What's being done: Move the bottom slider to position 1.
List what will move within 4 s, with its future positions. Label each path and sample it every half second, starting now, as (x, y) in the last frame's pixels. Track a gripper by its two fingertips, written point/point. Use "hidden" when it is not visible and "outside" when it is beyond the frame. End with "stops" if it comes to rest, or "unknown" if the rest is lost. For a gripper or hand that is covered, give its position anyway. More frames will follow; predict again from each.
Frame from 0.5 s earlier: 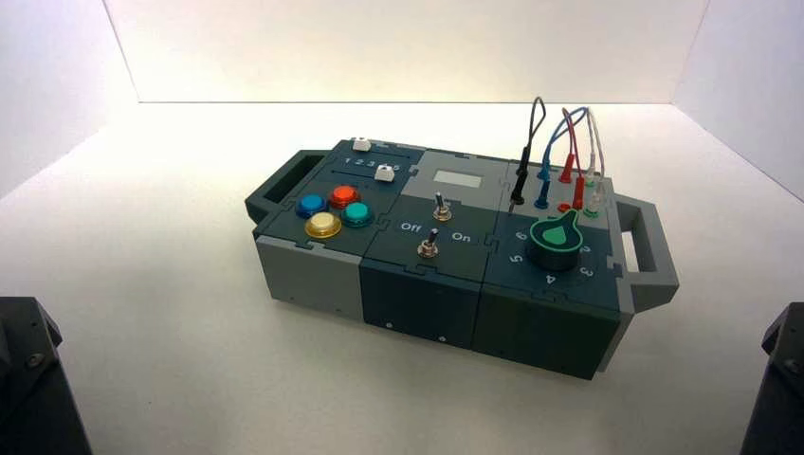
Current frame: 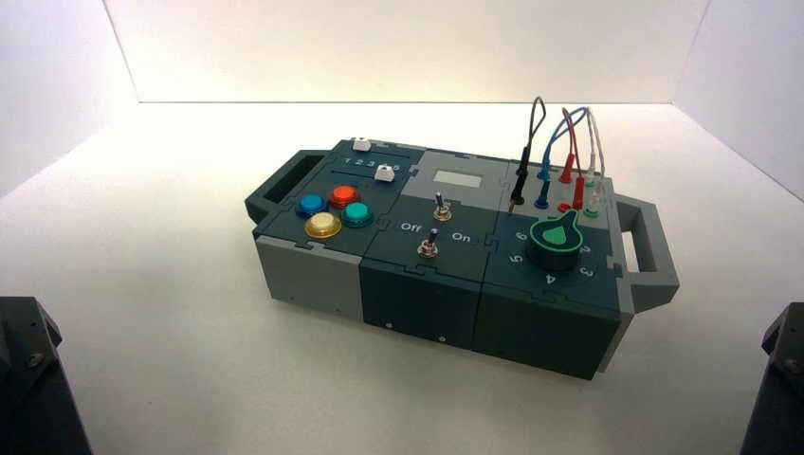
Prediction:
white slider knob: (384, 173) (384, 173) (384, 173) (384, 173) (384, 173) (378, 171) (365, 170) (351, 168) (337, 166)
robot's left gripper: outside (243, 3)/(244, 3) (361, 113)/(361, 114) (419, 165)/(420, 166) (412, 184)/(413, 184) (400, 177)/(400, 177) (387, 172)/(387, 172) (368, 171)/(368, 172) (347, 172)/(347, 172)

